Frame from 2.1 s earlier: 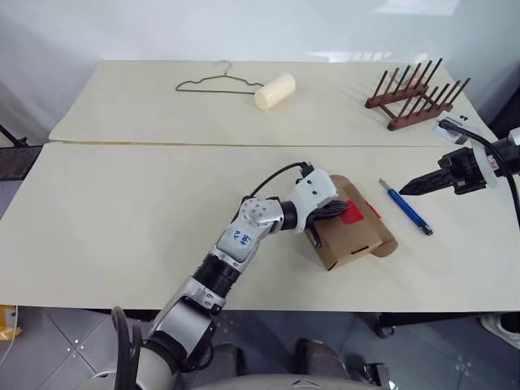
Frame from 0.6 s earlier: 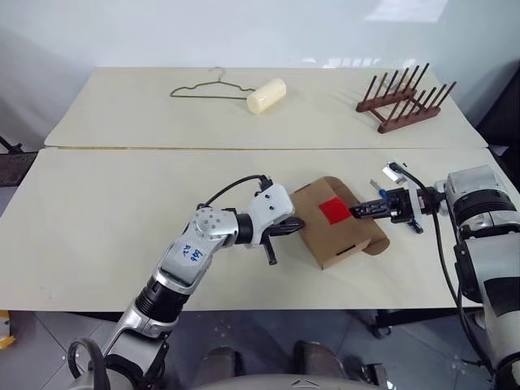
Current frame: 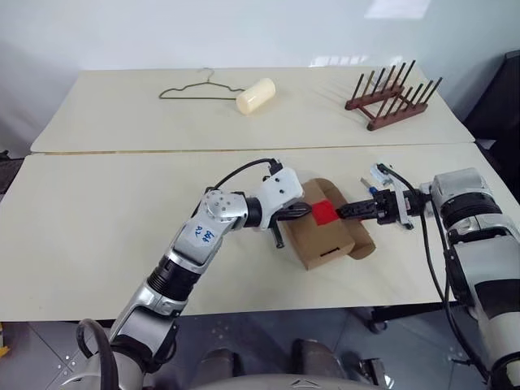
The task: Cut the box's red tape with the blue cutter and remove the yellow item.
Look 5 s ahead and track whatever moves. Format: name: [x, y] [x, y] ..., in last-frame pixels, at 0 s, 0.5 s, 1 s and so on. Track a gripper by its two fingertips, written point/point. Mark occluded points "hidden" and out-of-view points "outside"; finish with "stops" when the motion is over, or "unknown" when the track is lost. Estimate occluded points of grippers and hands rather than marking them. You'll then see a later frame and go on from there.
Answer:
cardboard box with red tape: [325, 223] [299, 236] [311, 238] [304, 237] [295, 239] [296, 241] [333, 221] [379, 197] [392, 190] [387, 199] [385, 197]
left gripper: [312, 209]/[309, 206] [298, 213]/[295, 210] [301, 219]/[297, 216] [302, 225]/[299, 223] [298, 230]/[295, 227] [302, 232]/[299, 229] [321, 218]/[318, 216] [344, 202]/[341, 199] [356, 200]/[353, 197] [343, 202]/[340, 200] [363, 206]/[359, 203]
right gripper: [337, 214]/[336, 210] [320, 232]/[317, 226] [344, 251]/[342, 236] [326, 253]/[323, 249] [318, 253]/[315, 251] [316, 252]/[314, 249] [355, 229]/[353, 226] [403, 202]/[401, 201] [418, 185]/[416, 184] [414, 188]/[412, 186] [410, 185]/[407, 183]

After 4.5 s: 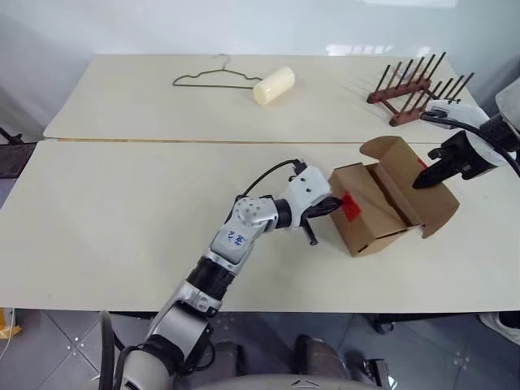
cardboard box with red tape: [387, 199] [385, 197] [383, 195] [380, 197] [363, 206] [341, 211] [326, 213] [326, 214] [321, 214] [318, 214] [313, 214]
yellow plush toy: hidden hidden hidden hidden [329, 205] [314, 210] [298, 213] [298, 214] [292, 214] [267, 204] [227, 188]
left gripper: [343, 202]/[340, 200] [363, 206]/[359, 203] [371, 203]/[367, 200] [347, 205]/[343, 202] [299, 217]/[296, 215] [281, 216]/[277, 210] [219, 236]/[203, 213] [158, 245]/[137, 216] [255, 223]/[245, 190] [259, 215]/[254, 188] [221, 198]/[217, 181]
right gripper: [414, 188]/[412, 186] [410, 185]/[407, 183] [407, 184]/[405, 182] [409, 190]/[407, 188] [413, 203]/[410, 202] [384, 211]/[381, 210] [385, 184]/[396, 166] [367, 216]/[373, 175] [363, 216]/[370, 171] [349, 224]/[357, 177] [329, 235]/[336, 186]

